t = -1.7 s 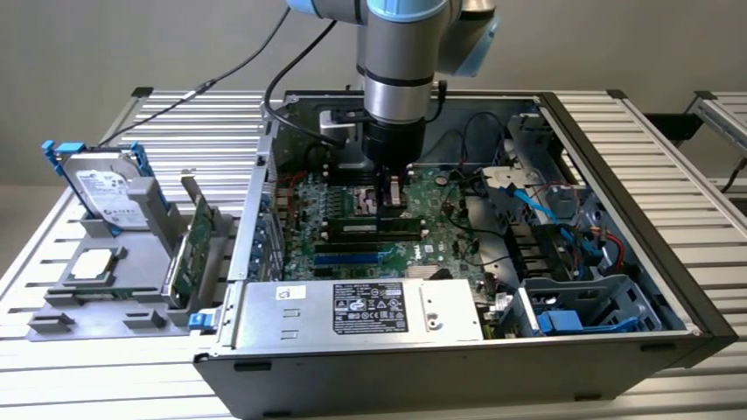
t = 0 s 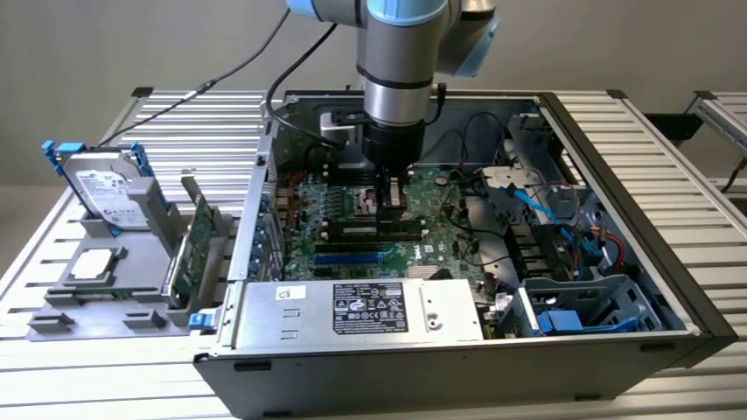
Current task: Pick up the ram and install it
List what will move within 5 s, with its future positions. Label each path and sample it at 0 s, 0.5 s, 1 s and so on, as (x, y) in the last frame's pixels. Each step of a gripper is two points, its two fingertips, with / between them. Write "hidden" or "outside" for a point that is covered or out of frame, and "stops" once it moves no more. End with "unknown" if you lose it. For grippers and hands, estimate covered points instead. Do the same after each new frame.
gripper: (383, 227)/(384, 229) (382, 222)/(384, 233) (381, 214)/(385, 233) (379, 210)/(382, 229) (375, 208)/(379, 227) (376, 212)/(378, 224) (376, 217)/(377, 220) stops

